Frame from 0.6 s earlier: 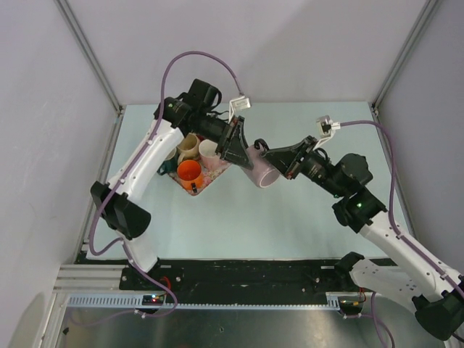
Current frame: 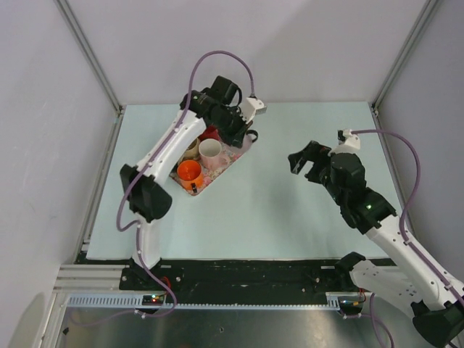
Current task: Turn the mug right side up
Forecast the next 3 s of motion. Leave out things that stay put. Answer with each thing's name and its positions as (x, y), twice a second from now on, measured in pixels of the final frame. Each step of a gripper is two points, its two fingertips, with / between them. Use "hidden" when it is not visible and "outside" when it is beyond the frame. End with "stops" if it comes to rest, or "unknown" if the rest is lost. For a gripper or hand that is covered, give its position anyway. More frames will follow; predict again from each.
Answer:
mauve mug with black handle: (240, 141) (233, 144) stops
robot's left gripper: (242, 146)/(242, 146) (235, 140)/(235, 140) (232, 156)/(232, 156) (227, 135)/(236, 151) (174, 115)/(197, 133) (137, 195)/(163, 200) (139, 190)/(166, 192)
robot's right gripper: (290, 156)/(314, 162) (296, 169)/(321, 176) (295, 172)/(321, 179) (296, 172)/(322, 179) (309, 171)/(336, 177) (323, 184)/(349, 194) (324, 185)/(350, 196)

